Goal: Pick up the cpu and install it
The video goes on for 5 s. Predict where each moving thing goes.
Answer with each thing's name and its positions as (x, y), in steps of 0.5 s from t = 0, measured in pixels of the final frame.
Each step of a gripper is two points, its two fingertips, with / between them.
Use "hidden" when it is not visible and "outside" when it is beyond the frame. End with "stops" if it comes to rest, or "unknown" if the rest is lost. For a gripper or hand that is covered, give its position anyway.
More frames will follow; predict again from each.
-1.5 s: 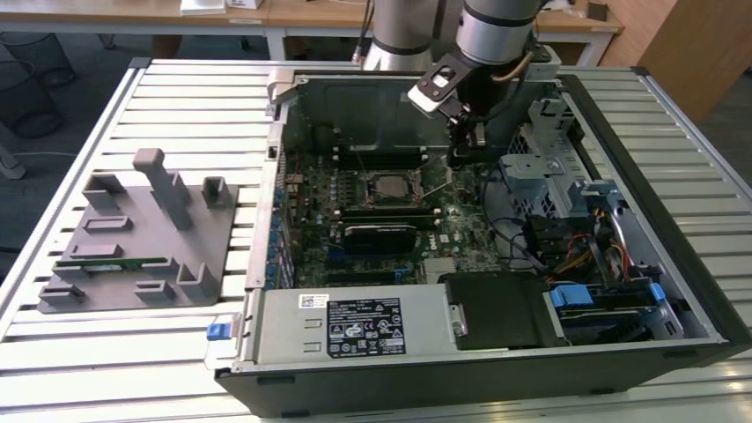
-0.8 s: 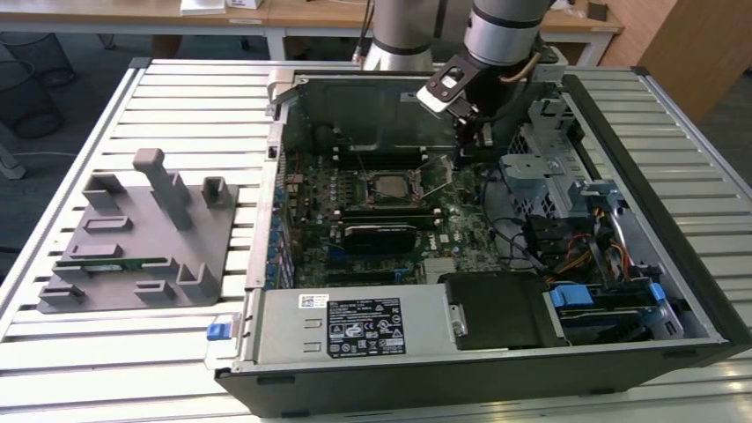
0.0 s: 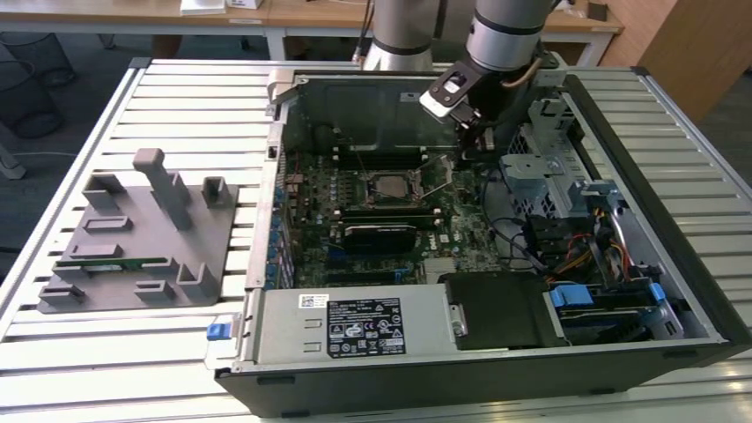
metal CPU socket retention lever: (439, 184) (435, 183) (430, 182) (425, 181) (420, 180) (416, 180) (413, 182) (408, 184) (403, 186) (398, 188) (397, 191)
gripper: (461, 172)/(461, 172) (455, 173)/(455, 173) (444, 174)/(443, 174) (434, 174)/(434, 174) (428, 175)/(428, 175) (422, 176)/(422, 176) (416, 178)/(416, 178) (406, 182)/(406, 182) (394, 185)/(394, 185) (387, 186)/(387, 186) (383, 187)/(383, 187)

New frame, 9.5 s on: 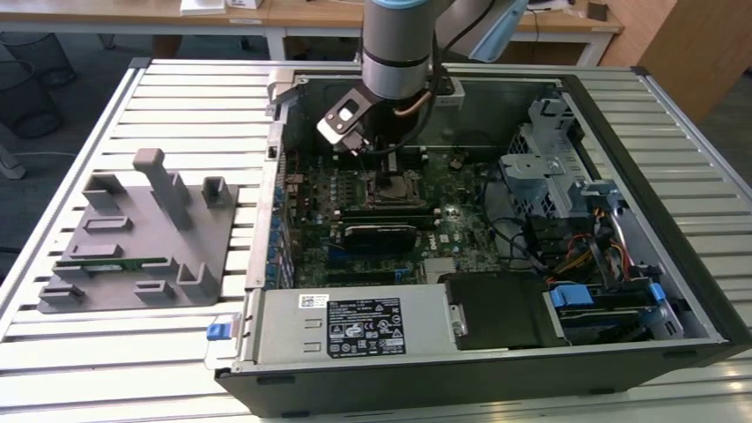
gripper: (382, 190)/(382, 189) (382, 185)/(382, 185) (384, 182)/(384, 182) (386, 182)/(386, 182) (389, 182)/(388, 182) (391, 182)/(391, 182) (392, 179)/(392, 179) (392, 174)/(392, 173) (393, 169)/(393, 168) (394, 161)/(394, 161) (395, 151)/(395, 151)

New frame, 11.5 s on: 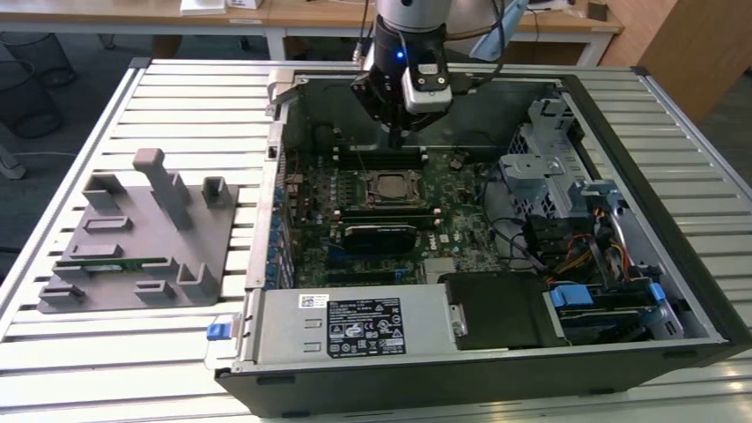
gripper: (394, 153)/(394, 153) (394, 153)/(394, 153) (394, 154)/(394, 153) (394, 154)/(394, 154) (394, 154)/(394, 154) (394, 155)/(394, 155) (390, 155)/(389, 155) (383, 155)/(383, 155) (371, 156)/(370, 156) (362, 158)/(362, 158) (359, 158)/(359, 158)

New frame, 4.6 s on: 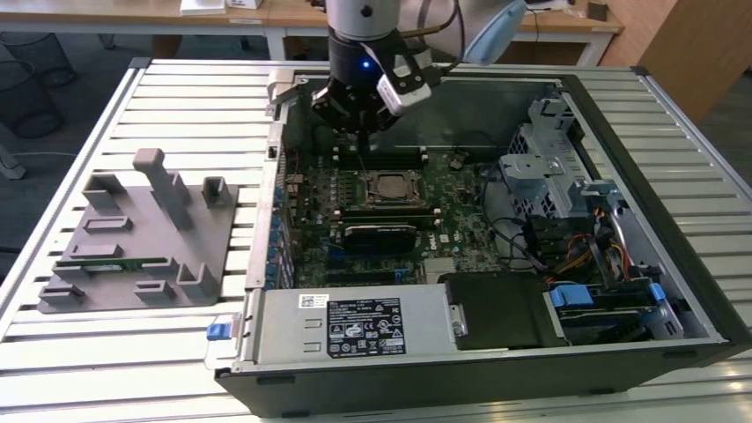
gripper: (362, 158)/(361, 158) (358, 158)/(358, 158) (356, 158)/(355, 158) (353, 159)/(353, 159) (350, 159)/(350, 159) (348, 157)/(347, 157) stops

